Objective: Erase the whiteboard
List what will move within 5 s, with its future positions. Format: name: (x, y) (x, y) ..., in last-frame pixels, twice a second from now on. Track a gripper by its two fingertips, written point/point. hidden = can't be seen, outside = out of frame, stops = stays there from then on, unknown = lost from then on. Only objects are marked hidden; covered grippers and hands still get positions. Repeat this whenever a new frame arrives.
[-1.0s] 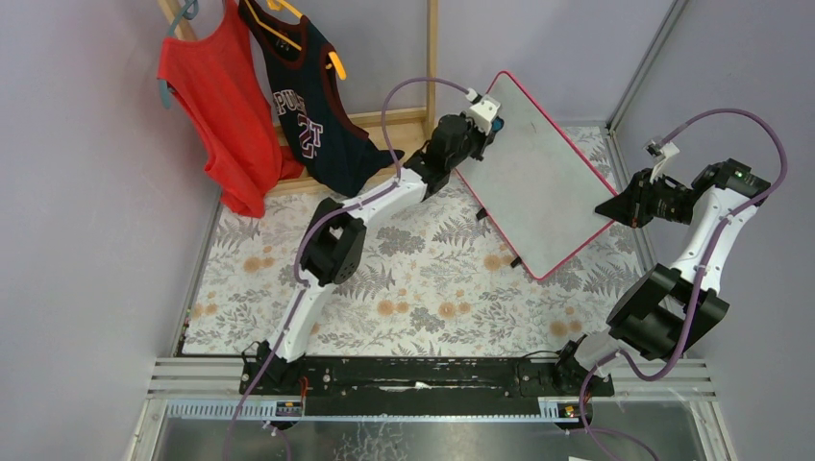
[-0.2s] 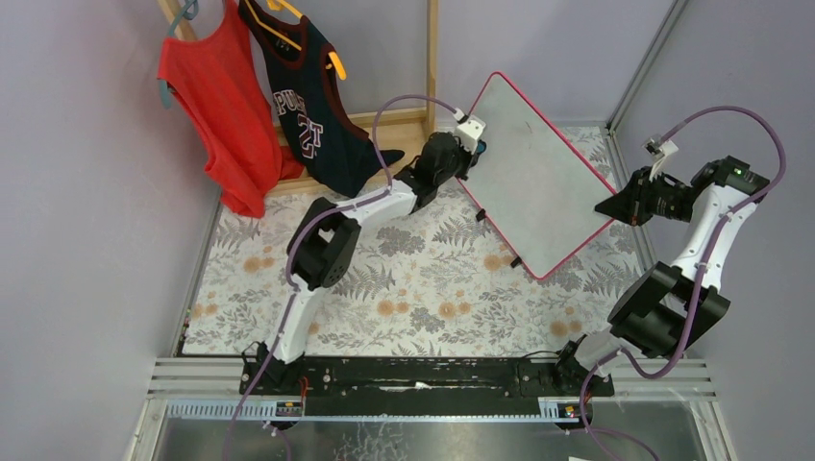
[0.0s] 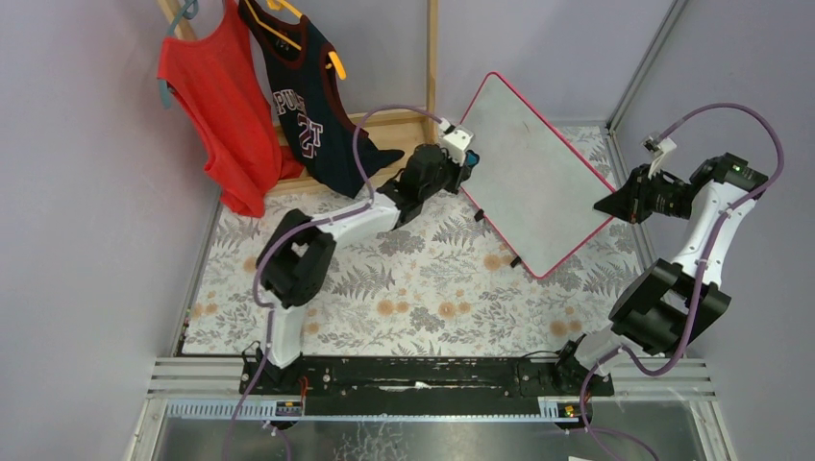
small blue eraser: (469, 160) (445, 177) (435, 194) (427, 209) (418, 224) (397, 260) (388, 278) stops
red-framed whiteboard: (531, 177) (525, 182) (524, 188) stops
robot's left gripper: (463, 163)/(464, 164) (442, 182)/(443, 182) (434, 198)/(435, 199) (424, 213)/(426, 214) (414, 228)/(415, 228) (392, 266)/(394, 267) (387, 279)/(391, 281) (389, 279)/(397, 282) (386, 273)/(402, 278) (381, 252)/(400, 257) (377, 248)/(396, 252)
robot's right gripper: (593, 208)/(594, 207) (591, 211)/(593, 211) (590, 215)/(591, 215) (591, 215)/(592, 215) (591, 215)/(592, 215) (591, 215)/(592, 215) (587, 220)/(594, 220) (586, 221)/(596, 221) (587, 221)/(597, 220) (590, 211)/(605, 211) (607, 177)/(633, 177)

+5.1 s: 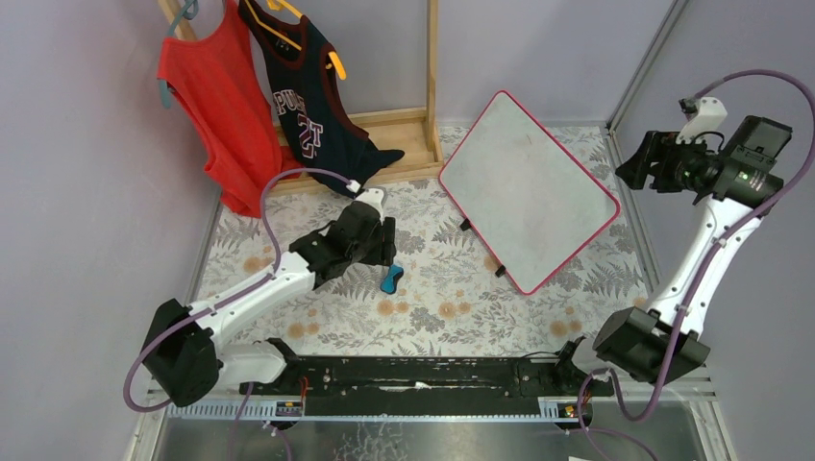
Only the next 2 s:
robot's left gripper: (374, 247)/(394, 251) (349, 232)/(386, 235) (344, 231)/(382, 231) (340, 232)/(377, 230) (349, 236)/(385, 235)
robot's right gripper: (616, 170)/(646, 171) (629, 206)/(667, 215) (616, 242)/(657, 255) (612, 247)/(653, 261) (612, 250)/(652, 264)

